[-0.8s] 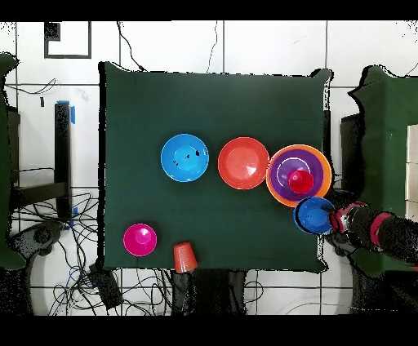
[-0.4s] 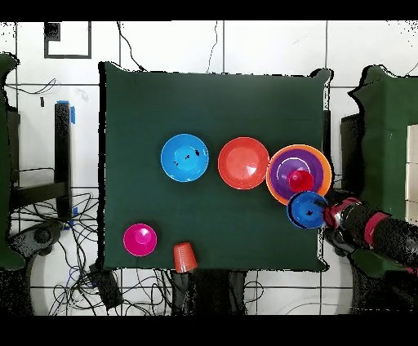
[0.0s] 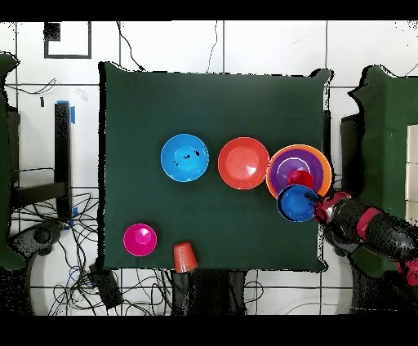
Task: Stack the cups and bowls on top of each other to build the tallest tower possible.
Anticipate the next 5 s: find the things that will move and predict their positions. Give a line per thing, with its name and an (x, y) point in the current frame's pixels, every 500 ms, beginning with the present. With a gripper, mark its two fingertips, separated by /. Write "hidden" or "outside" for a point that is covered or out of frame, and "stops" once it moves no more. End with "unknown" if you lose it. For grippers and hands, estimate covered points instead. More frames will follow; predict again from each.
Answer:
small blue bowl: (298, 203) (283, 197) (277, 193) (281, 188) (287, 183) (293, 177) (299, 172) (303, 169) (307, 168) (311, 171) (318, 178)
gripper: (311, 196)/(311, 196) (294, 188)/(294, 188) (284, 184)/(284, 184) (285, 178)/(285, 178) (290, 173)/(290, 173) (296, 167)/(296, 167) (301, 161)/(301, 161) (307, 157)/(307, 157) (311, 156)/(311, 156) (314, 158)/(314, 158) (321, 165)/(321, 165)

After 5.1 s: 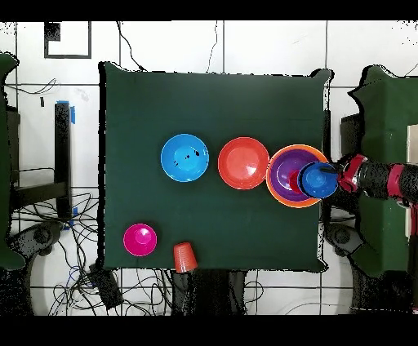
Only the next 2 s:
small blue bowl: (319, 180) (322, 189) (317, 193) (307, 195) (302, 194)
gripper: (324, 168)/(324, 168) (325, 177)/(325, 177) (319, 182)/(319, 182) (309, 184)/(309, 184) (304, 183)/(304, 183)

